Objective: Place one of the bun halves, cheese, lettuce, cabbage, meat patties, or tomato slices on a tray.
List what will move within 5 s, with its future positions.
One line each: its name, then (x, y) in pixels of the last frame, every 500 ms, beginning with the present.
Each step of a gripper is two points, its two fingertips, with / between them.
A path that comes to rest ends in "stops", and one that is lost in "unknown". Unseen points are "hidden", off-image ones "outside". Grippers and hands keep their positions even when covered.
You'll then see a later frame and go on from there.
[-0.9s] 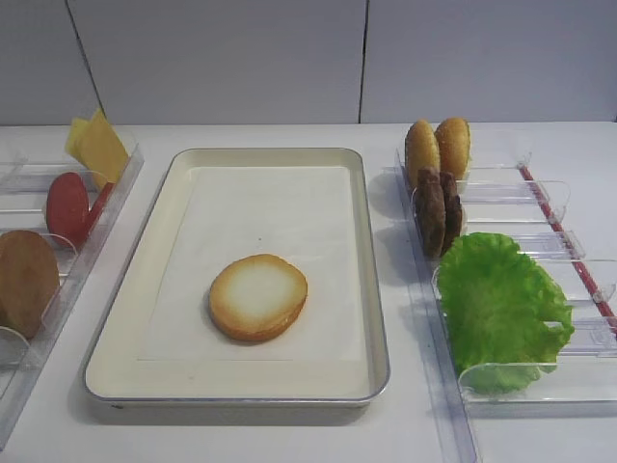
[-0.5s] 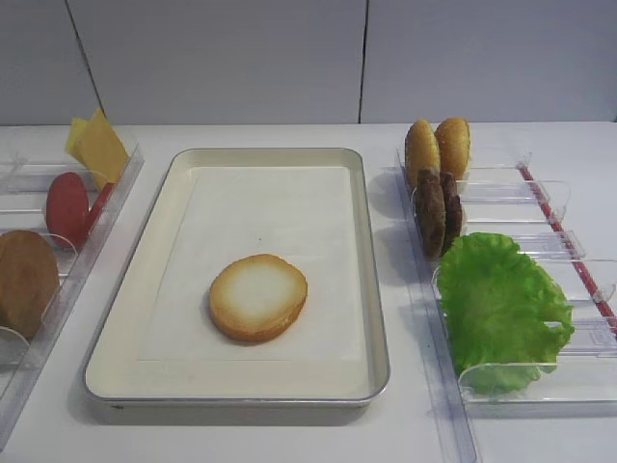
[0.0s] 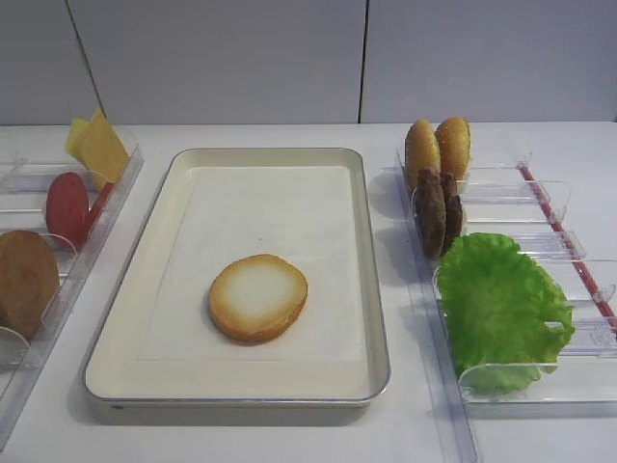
green lettuce leaf: (494, 303) (494, 303) (494, 303) (491, 303) (489, 301) (479, 272) (394, 236) (292, 249) (217, 273) (225, 294) (236, 298)
robot's right gripper: outside outside (547, 274)/(603, 285) (494, 288)/(540, 305) (502, 289)/(518, 296) (498, 268)/(501, 270) (418, 218)/(422, 220) (233, 217)/(238, 218) (220, 269)/(224, 270) (246, 282)/(250, 282) (265, 289)/(269, 289)

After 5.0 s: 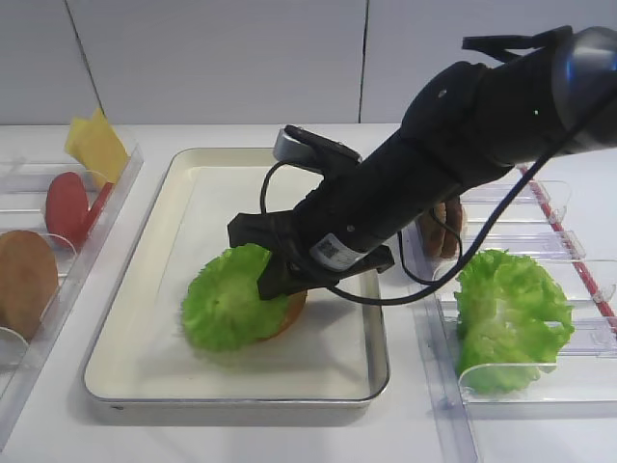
green lettuce leaf: (236, 298) (249, 291) (254, 290) stops
robot's right gripper: (265, 289)/(269, 289) (279, 281)/(283, 282) (278, 281)/(294, 282) (265, 252)/(313, 249) (284, 237)/(336, 227) (320, 239)/(364, 230) (406, 116)/(454, 101) outside stops

